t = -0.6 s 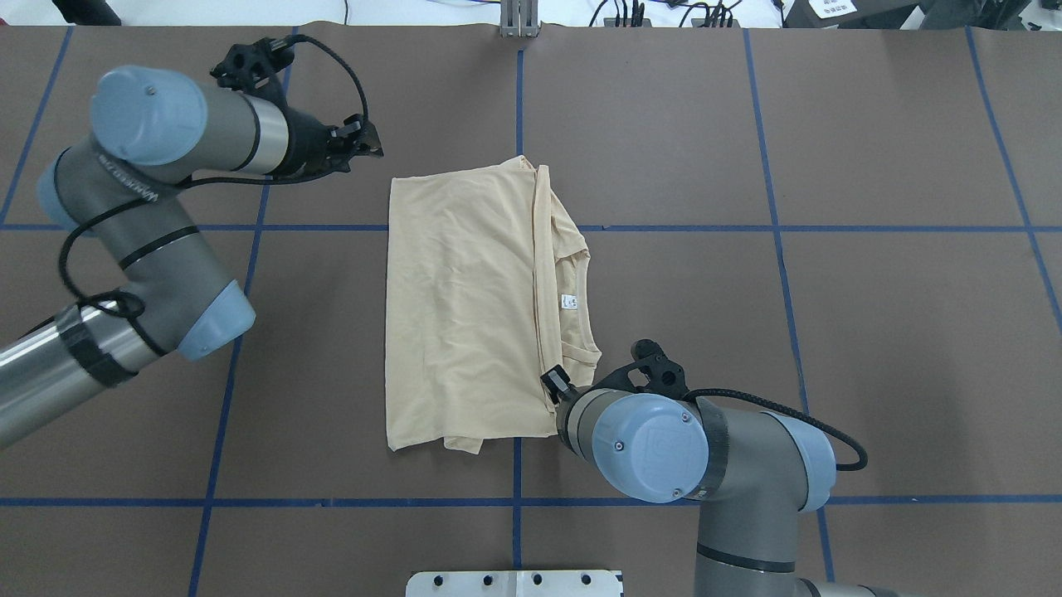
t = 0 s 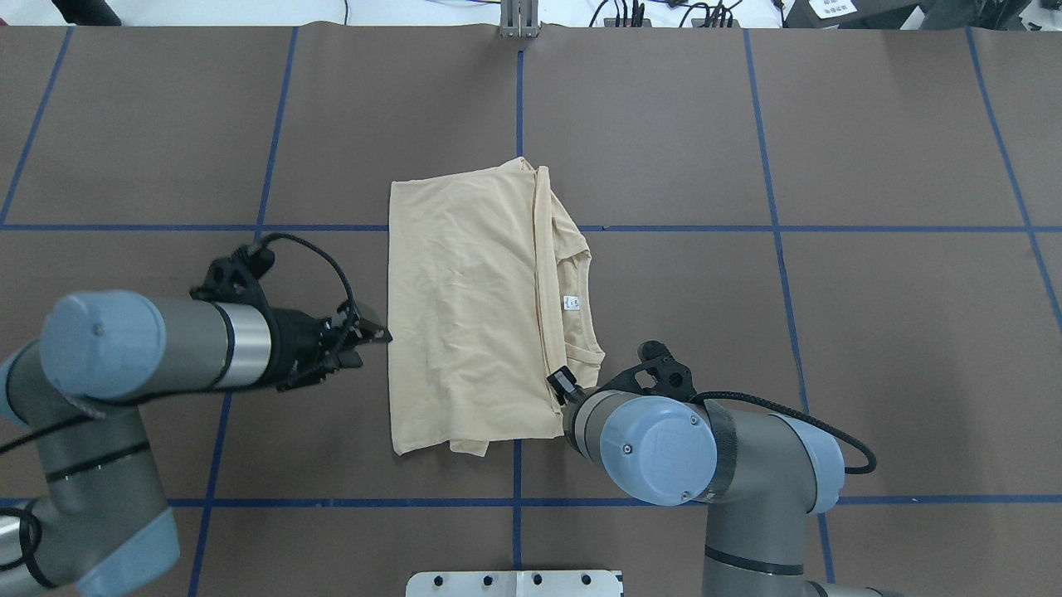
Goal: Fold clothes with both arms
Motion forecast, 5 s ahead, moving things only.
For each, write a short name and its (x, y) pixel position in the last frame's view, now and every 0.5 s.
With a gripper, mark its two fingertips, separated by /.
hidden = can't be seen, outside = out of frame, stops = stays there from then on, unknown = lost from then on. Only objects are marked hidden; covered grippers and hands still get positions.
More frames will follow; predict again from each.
robot's left gripper: (358, 346)/(386, 324) (387, 432)/(411, 412) (391, 437)/(413, 419) (393, 439)/(412, 422) (393, 462)/(414, 444) (405, 464)/(406, 464) (402, 465)/(402, 464) (377, 454)/(377, 454) (399, 309)/(399, 309) (406, 254)/(406, 254) (377, 212)/(388, 206)
robot's right gripper: (569, 409)/(571, 411) (570, 409)/(572, 412) (568, 408)/(570, 411) (567, 408)/(569, 411) (567, 408)/(569, 411) (567, 408)/(569, 411) (573, 408)/(575, 411) (598, 409)/(600, 412) (574, 284)/(577, 287) (549, 220)/(552, 223) (555, 174)/(575, 194)

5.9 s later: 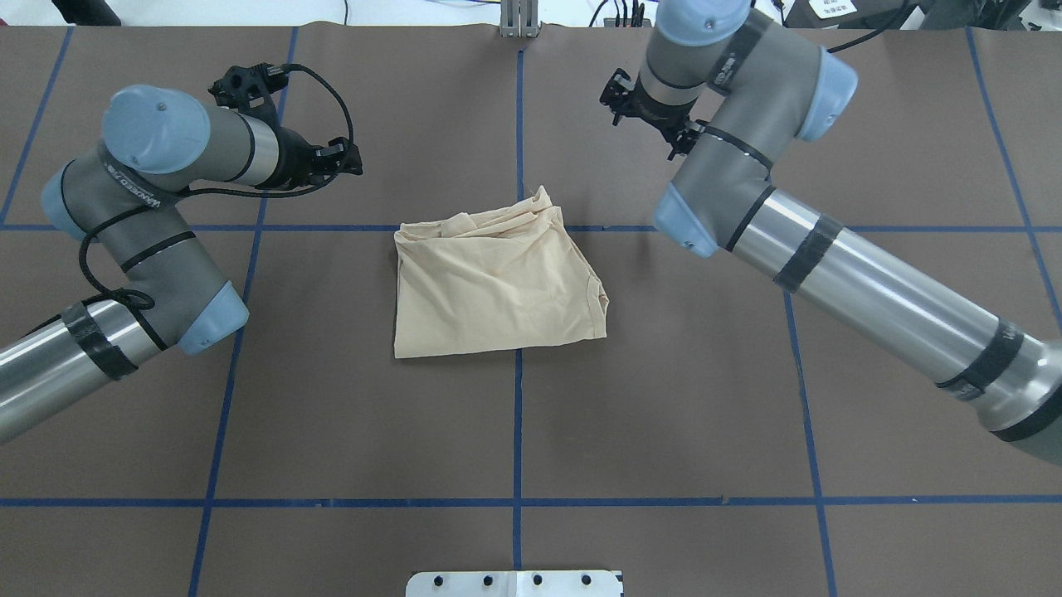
robot's left gripper: (310, 171)/(345, 163) (164, 123)/(202, 130) outside/(12, 133) outside outside stops
robot's right gripper: (649, 120)/(701, 148) (804, 111)/(865, 126) (975, 129)/(1039, 130) outside outside outside (1060, 134)/outside (1033, 143)/outside stops

